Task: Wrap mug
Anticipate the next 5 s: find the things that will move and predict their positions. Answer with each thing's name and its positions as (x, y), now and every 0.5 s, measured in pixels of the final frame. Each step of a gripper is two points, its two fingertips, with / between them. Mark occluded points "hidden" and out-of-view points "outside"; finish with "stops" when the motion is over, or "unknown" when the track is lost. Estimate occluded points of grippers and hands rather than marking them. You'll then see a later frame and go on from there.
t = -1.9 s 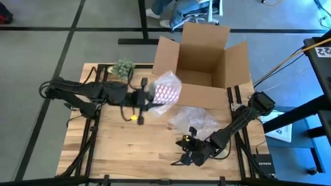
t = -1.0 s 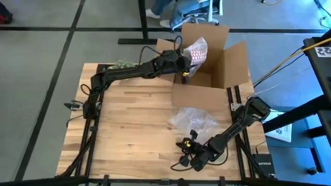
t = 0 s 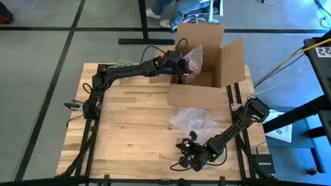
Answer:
bubble-wrapped pink patterned mug: (192, 64) (192, 82) (187, 87) stops
clear bubble wrap sheet: (194, 123) (194, 123) (194, 124) (194, 124) (194, 124) (194, 124) (194, 124) (186, 125) (178, 126) (170, 127) (167, 127)
left gripper: (192, 73)/(189, 63) (191, 73)/(188, 63) (181, 74)/(181, 60) (151, 102)/(151, 94) (145, 130)/(145, 122) (158, 131)/(158, 123) (174, 126)/(173, 118) (160, 125)/(160, 120) (147, 125)/(146, 122) (133, 125)/(133, 123) (129, 123)/(129, 121)
right gripper: (175, 146)/(176, 145) (175, 146)/(176, 145) (175, 146)/(176, 145) (175, 147)/(176, 146) (184, 142)/(189, 134) (187, 140)/(194, 130) (188, 138)/(195, 129) (188, 139)/(194, 129) (187, 139)/(192, 129) (187, 139)/(191, 129) (187, 139)/(190, 132)

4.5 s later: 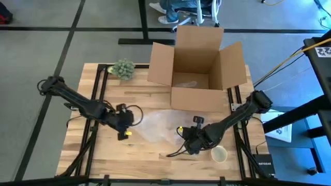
clear bubble wrap sheet: (170, 127) (167, 127) (164, 128) (161, 128) (158, 125) (158, 127) (158, 130) (161, 135) (164, 137) stops
left gripper: (133, 125)/(133, 123) (129, 123)/(129, 121) (126, 121)/(126, 119) (122, 119)/(123, 117) (123, 109)/(123, 108) (122, 112)/(123, 110) (118, 118)/(119, 116) (124, 119)/(124, 118) (131, 120)/(131, 117) (133, 121)/(132, 117) (136, 123)/(134, 117)
right gripper: (187, 139)/(191, 129) (187, 139)/(190, 132) (187, 140)/(189, 134) (187, 140)/(188, 137) (186, 143)/(187, 142) (188, 143)/(189, 141) (190, 142)/(190, 141) (190, 146)/(191, 144) (189, 148)/(190, 145) (187, 147)/(188, 145) (186, 147)/(187, 145)

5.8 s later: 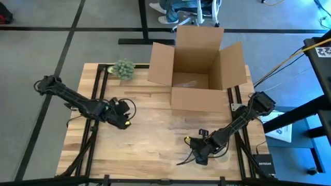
white mug: (222, 155) (222, 155) hidden hidden hidden (163, 134) (153, 134) (151, 134) (151, 134) (154, 135) (154, 135)
left gripper: (130, 115)/(130, 113) (131, 120)/(131, 119) (132, 122)/(132, 121) (132, 122)/(132, 121) (132, 123)/(132, 121) (134, 123)/(134, 122) (135, 124)/(135, 123) (135, 124)/(135, 123) (134, 126)/(134, 125) (134, 128)/(134, 127) (136, 129)/(136, 128)
right gripper: (190, 146)/(191, 142) (193, 144)/(197, 135) (210, 150)/(217, 142) (211, 150)/(215, 144) (196, 145)/(197, 141) (166, 137)/(166, 134) (159, 137)/(159, 132) (163, 139)/(162, 130) (172, 142)/(172, 132) (189, 149)/(189, 139) (198, 147)/(199, 142)

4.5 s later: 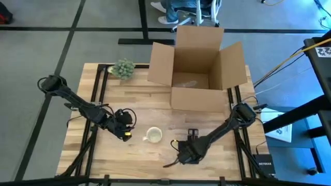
clear bubble wrap sheet: (165, 137) (166, 137) (165, 137) (161, 137) (158, 137) (152, 136) stops
left gripper: (134, 128)/(134, 127) (136, 129)/(136, 128) (138, 129)/(138, 128) (138, 128)/(138, 127) (139, 127)/(139, 126) (144, 129)/(143, 126) (151, 131)/(150, 126) (152, 132)/(151, 126) stops
right gripper: (189, 149)/(189, 139) (198, 147)/(199, 142) (194, 144)/(195, 142) (181, 141)/(181, 139) (168, 137)/(168, 136) (156, 134)/(156, 133) (150, 134)/(150, 132) (148, 133)/(148, 132) stops

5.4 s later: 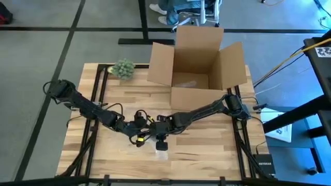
right gripper: (148, 134)/(148, 129) (158, 131)/(158, 120) (160, 131)/(160, 122) (152, 134)/(152, 128) (149, 135)/(149, 131) (148, 135)/(148, 131) (151, 135)/(150, 129) (152, 136)/(152, 130) (154, 139)/(154, 132) (159, 144)/(158, 134) (155, 141)/(154, 134)

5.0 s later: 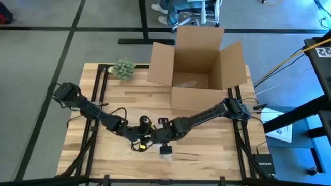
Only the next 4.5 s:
right gripper: (155, 141)/(154, 134) (153, 138)/(152, 133) (156, 138)/(155, 129) (157, 138)/(155, 129) (160, 143)/(158, 134) (161, 146)/(159, 138) (157, 142)/(157, 137) (154, 138)/(153, 134) (151, 136)/(151, 134) (151, 137)/(151, 135)

